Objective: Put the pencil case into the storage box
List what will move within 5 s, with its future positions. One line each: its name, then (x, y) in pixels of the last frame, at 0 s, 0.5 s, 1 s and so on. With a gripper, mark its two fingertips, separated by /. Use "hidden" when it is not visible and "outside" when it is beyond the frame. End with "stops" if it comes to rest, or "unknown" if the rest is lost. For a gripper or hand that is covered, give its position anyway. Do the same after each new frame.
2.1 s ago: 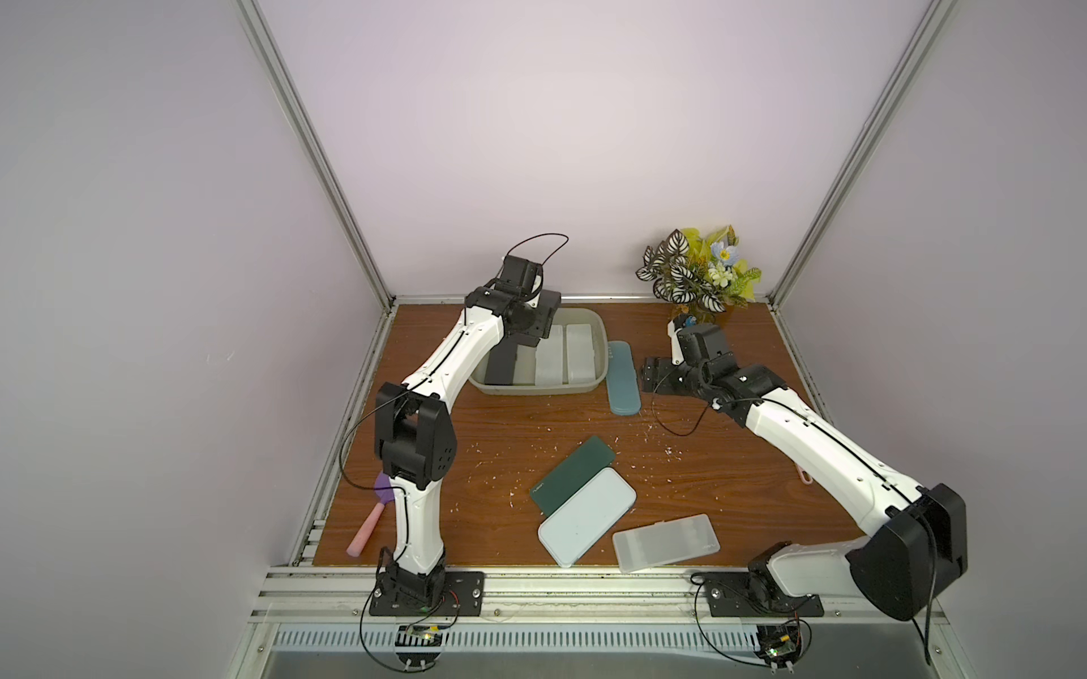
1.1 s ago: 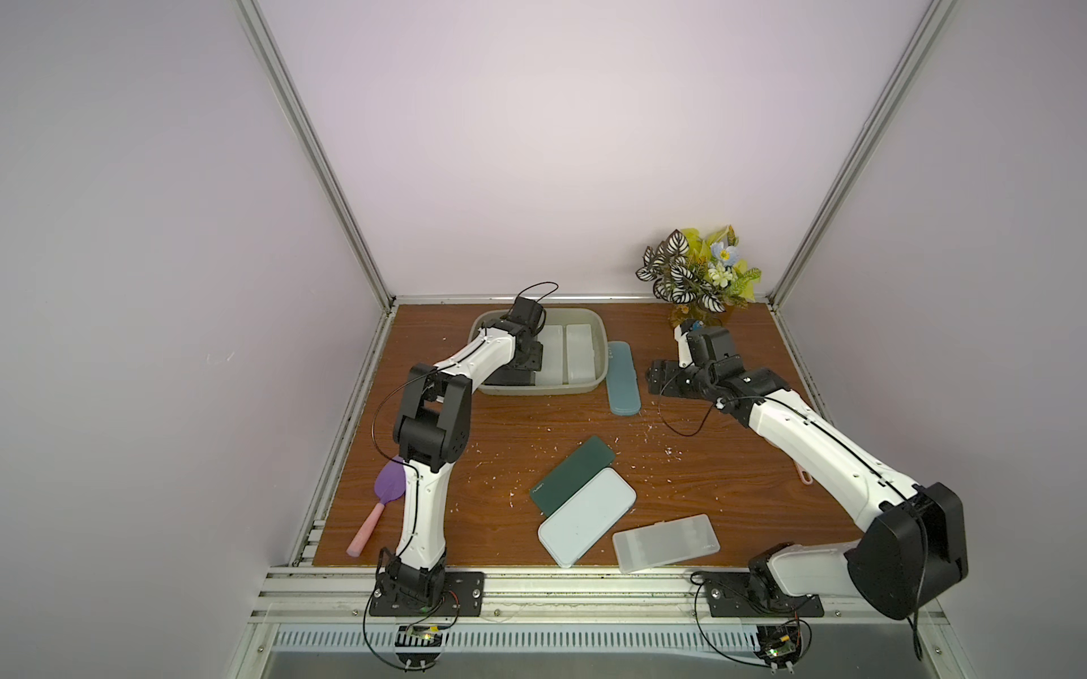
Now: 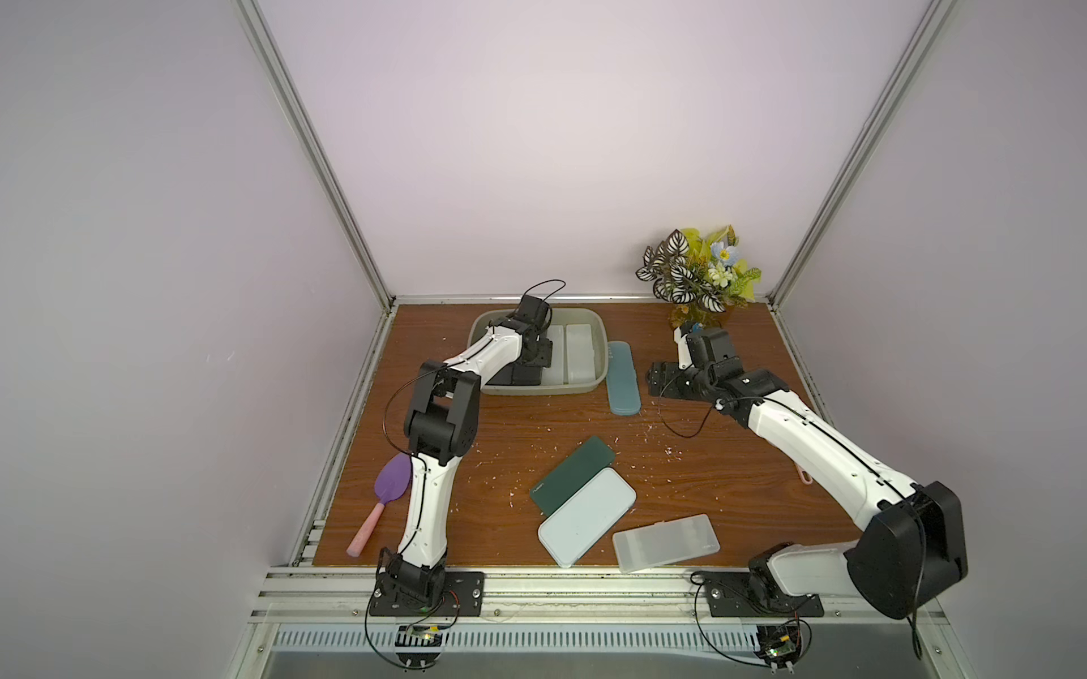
robot's left gripper: (520, 357)/(545, 358) (506, 358)/(531, 358) (504, 358)/(534, 358) (509, 326)/(524, 326) (520, 363)/(526, 363) (514, 362)/(520, 361) (509, 365)/(514, 364) (507, 362)/(518, 361) (477, 324)/(507, 320) (462, 380)/(495, 375) (460, 379)/(493, 374)
robot's right gripper: (647, 375)/(682, 378) (646, 377)/(681, 380) (644, 377)/(679, 380) (645, 376)/(679, 380) (645, 377)/(679, 380) (645, 377)/(679, 380) (645, 377)/(679, 380) (645, 377)/(679, 380) (636, 388)/(672, 392) (608, 400)/(644, 395) (601, 395)/(636, 387)

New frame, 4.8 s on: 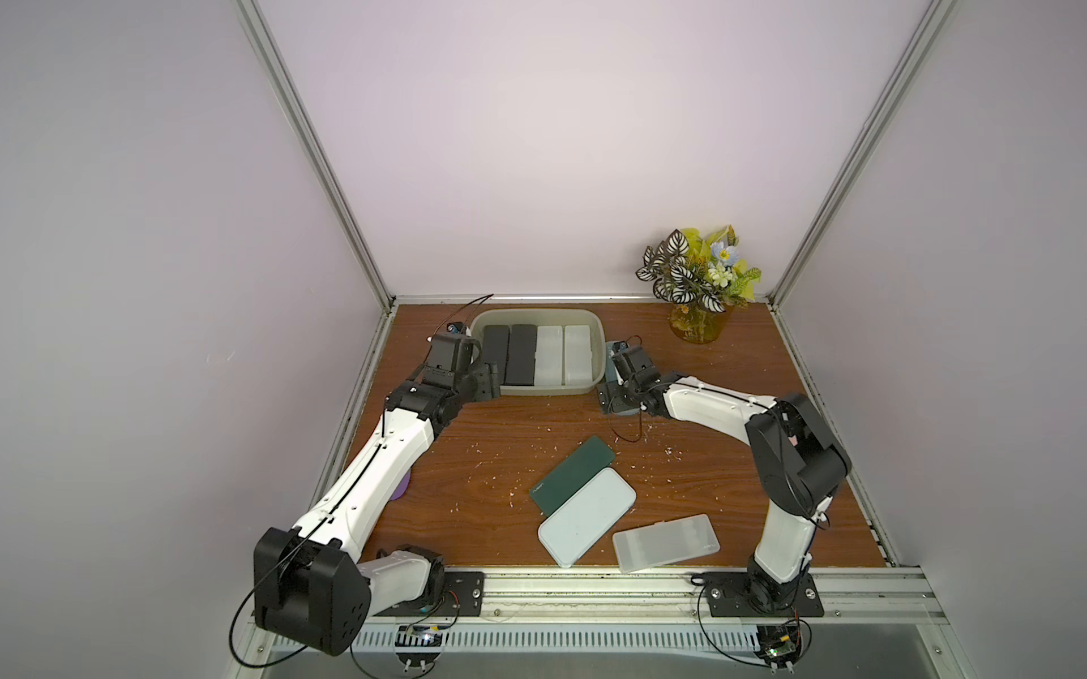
teal blue pencil case: (622, 379) (622, 379) (626, 381) (637, 394) (639, 398) (642, 375) (606, 337) (567, 343) (576, 350) stops
robot's right gripper: (603, 396)/(638, 387) (604, 393)/(639, 387) (613, 392)/(646, 389) (633, 421)/(663, 417) (626, 416)/(660, 411) (634, 415)/(663, 411) (598, 333)/(629, 332) (556, 357)/(583, 355) (562, 362)/(589, 364) (564, 358)/(592, 362) (562, 350)/(598, 354)

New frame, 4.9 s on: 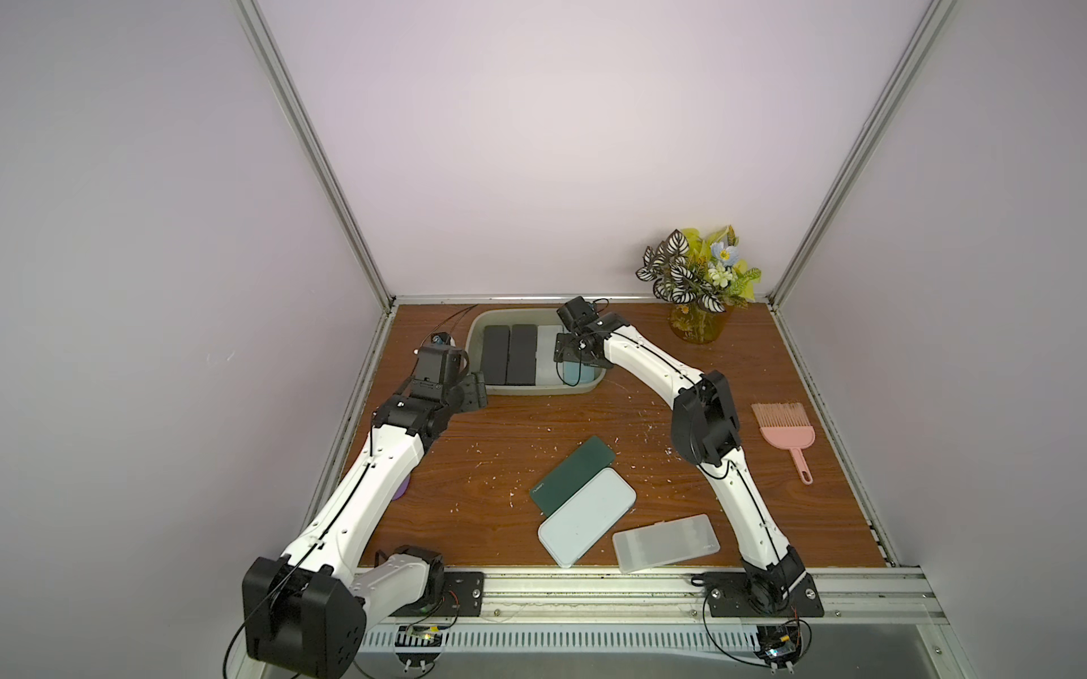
dark green pencil case: (572, 475) (572, 475) (572, 475) (572, 475) (578, 479) (572, 471) (554, 399) (534, 343) (542, 335) (547, 342) (550, 348)
robot's left gripper: (442, 390)/(478, 382) (488, 405)/(520, 408) (539, 463)/(568, 477) (548, 472)/(574, 490) (563, 474)/(589, 495) (558, 470)/(579, 487) (542, 410)/(567, 421) (515, 341)/(540, 344) (531, 342)/(554, 343) (536, 349)/(559, 349) (538, 353)/(563, 353)
robot's right gripper: (563, 352)/(598, 356) (586, 330)/(627, 334) (650, 401)/(693, 408) (664, 399)/(707, 409) (671, 401)/(713, 412) (674, 403)/(716, 414) (673, 408)/(715, 419) stops

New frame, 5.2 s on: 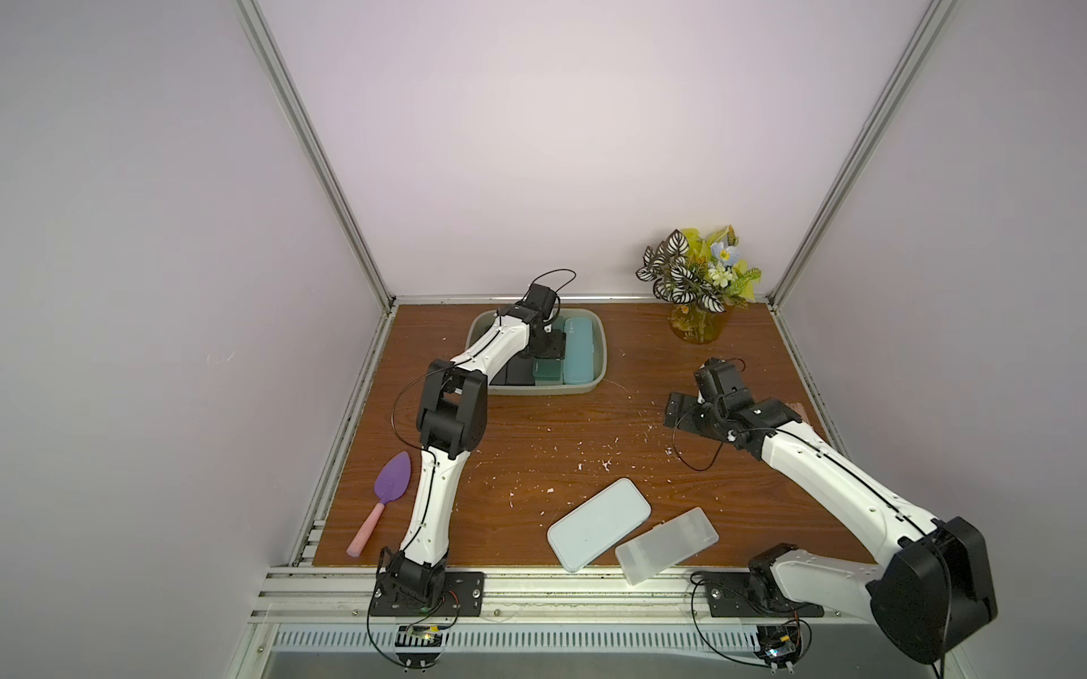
frosted translucent pencil case: (666, 545) (666, 545) (666, 545) (666, 545) (665, 544) (664, 543) (653, 535) (643, 528) (643, 529) (647, 540) (648, 530)
pale blue rounded pencil case: (600, 523) (600, 523) (600, 523) (600, 523) (600, 523) (600, 523) (594, 523) (587, 523) (579, 524) stops
robot's left gripper: (539, 354)/(563, 353) (527, 361)/(562, 360) (503, 342)/(543, 340) (488, 366)/(529, 364) (485, 369)/(526, 368) (484, 372)/(524, 370) (484, 371)/(524, 370) (483, 371)/(523, 370) (479, 380)/(520, 378) stops
robot's right gripper: (667, 409)/(707, 419) (671, 429)/(710, 446) (663, 483)/(701, 508) (653, 523)/(693, 555) (655, 534)/(692, 571) (654, 517)/(687, 555) (644, 497)/(675, 531) (631, 483)/(663, 511) (630, 497)/(670, 518) (628, 515)/(670, 531) (636, 509)/(667, 517)

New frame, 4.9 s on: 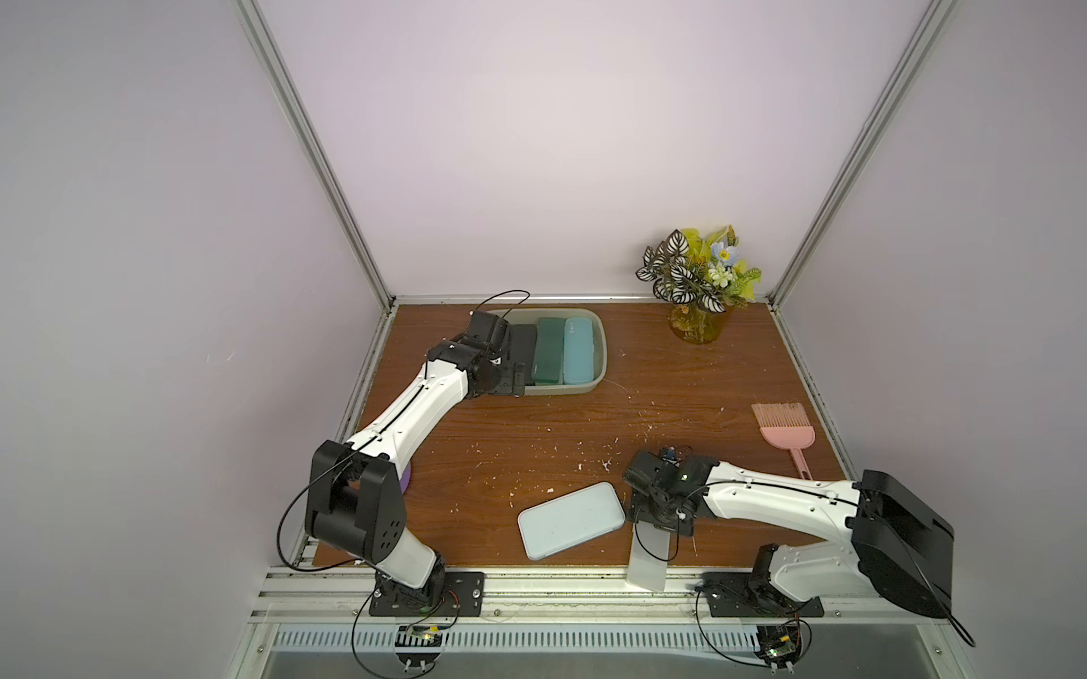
frosted translucent pencil case: (650, 542) (639, 482) (577, 362) (549, 348) (520, 335) (514, 336) (525, 346) (529, 351) (525, 357) stops
robot's left gripper: (477, 383)/(518, 381) (462, 377)/(505, 372) (431, 387)/(474, 378) (421, 390)/(464, 379) (422, 395)/(465, 384) (423, 398)/(466, 387) (424, 398)/(467, 387) (424, 398)/(467, 387) (425, 400)/(467, 389) (431, 399)/(469, 388) (445, 382)/(479, 371)
robot's right gripper: (635, 512)/(668, 521) (622, 459)/(654, 462) (560, 347)/(590, 347) (522, 339)/(548, 338) (503, 319)/(528, 320) (504, 320)/(528, 323) (517, 335)/(541, 339) (516, 341)/(546, 344) (520, 342)/(553, 344) (608, 337)/(638, 344) (595, 354)/(612, 356)

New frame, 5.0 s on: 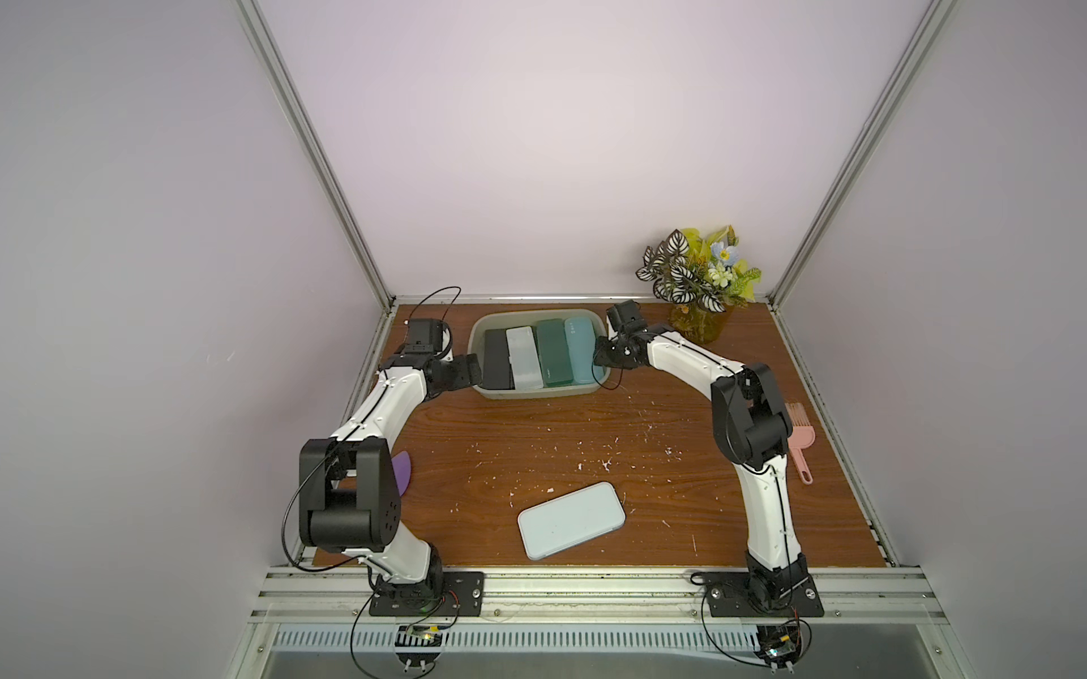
dark grey pencil case: (498, 358) (503, 367) (516, 389) stops
teal blue pencil case: (583, 350) (588, 355) (605, 375) stops
dark green pencil case: (554, 353) (559, 358) (574, 380) stops
frosted translucent pencil case: (525, 358) (530, 365) (545, 387) stops
grey storage box: (538, 353) (545, 360) (560, 380) stops
robot's left gripper: (445, 382)/(479, 371) (441, 384)/(477, 373) (442, 399)/(479, 389) (499, 444)/(528, 444) (522, 474)/(551, 474) (532, 499)/(560, 498) (544, 514)/(571, 511) (541, 518)/(568, 512) (548, 516)/(573, 507) (547, 519)/(569, 511) (544, 523)/(561, 516)
robot's right gripper: (595, 354)/(612, 356) (611, 364)/(614, 365) (626, 388)/(642, 389) (639, 415)/(658, 421) (611, 518)/(631, 528) (600, 514)/(619, 525) (586, 484)/(603, 494) (587, 494)/(608, 504) (575, 508)/(589, 518) (572, 511)/(581, 518) (570, 512)/(577, 517)

